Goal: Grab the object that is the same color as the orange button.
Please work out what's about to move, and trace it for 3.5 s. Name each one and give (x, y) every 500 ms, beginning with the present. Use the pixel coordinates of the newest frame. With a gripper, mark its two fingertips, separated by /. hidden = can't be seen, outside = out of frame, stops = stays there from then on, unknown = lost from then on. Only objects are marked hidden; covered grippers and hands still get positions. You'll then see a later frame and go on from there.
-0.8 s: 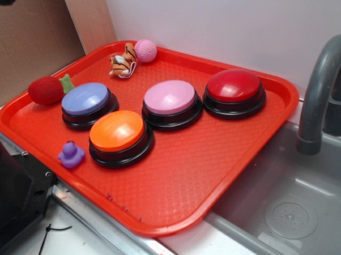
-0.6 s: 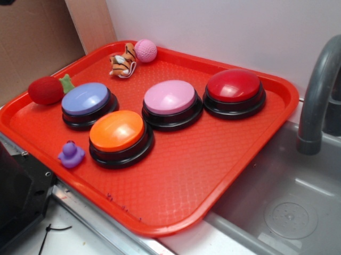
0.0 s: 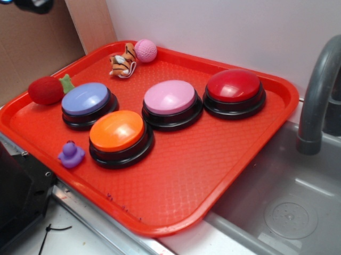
orange striped plush tiger: (123, 61) (123, 61) (123, 61) (123, 61) (119, 61) (115, 56) (108, 29) (97, 3)
robot's right gripper: (18, 6)/(45, 12) (67, 19)/(105, 20) (94, 35)/(130, 36) (108, 58)/(141, 58) (106, 68)/(135, 67) (109, 66)/(129, 67) (110, 41)/(129, 43) (96, 8)/(115, 9)

